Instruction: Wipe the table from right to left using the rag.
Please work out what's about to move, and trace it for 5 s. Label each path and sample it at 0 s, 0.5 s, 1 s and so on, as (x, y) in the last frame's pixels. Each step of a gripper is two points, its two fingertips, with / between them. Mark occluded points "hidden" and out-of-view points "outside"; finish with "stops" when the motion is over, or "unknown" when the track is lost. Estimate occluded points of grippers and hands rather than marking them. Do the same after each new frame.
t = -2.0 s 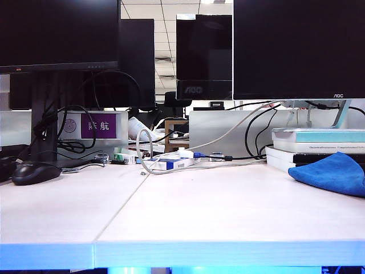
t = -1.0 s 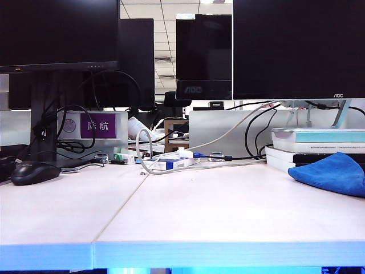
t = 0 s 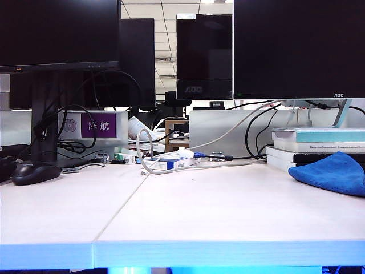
blue rag: (336, 175) (336, 175) (336, 175) (336, 175) (336, 175) (338, 177) (346, 179) (351, 183) (343, 189) (334, 193) (317, 197)
robot's right gripper: outside outside outside (357, 111)/outside (349, 166)/outside (352, 187)/outside outside outside outside (349, 208)/(350, 208) (306, 209)/(307, 209)

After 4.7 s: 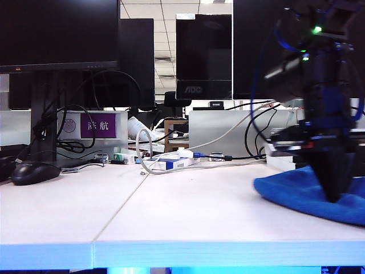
blue rag: (327, 195) (312, 197) (276, 198) (230, 197) (182, 197) (139, 196) (104, 199) (70, 202) (58, 203) (51, 205) (45, 205)
robot's right gripper: (335, 209)/(336, 209) (295, 211)/(296, 211) (265, 209)/(266, 209) (199, 211)/(200, 211) (154, 208)/(155, 208) (111, 212)/(113, 212) (54, 213)/(55, 213) (25, 215)/(27, 215) outside/(1, 220) outside outside

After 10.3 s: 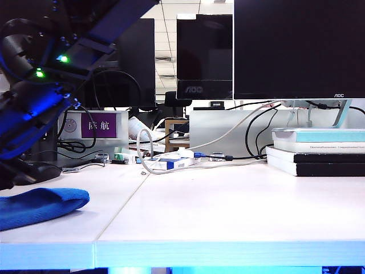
robot's left gripper: outside outside outside outside outside outside outside/(4, 55) outside/(3, 56) outside outside outside
robot's right gripper: outside outside outside outside outside outside (63, 32)/(63, 32) (18, 72)/(21, 75) (46, 62)/(46, 62) outside outside

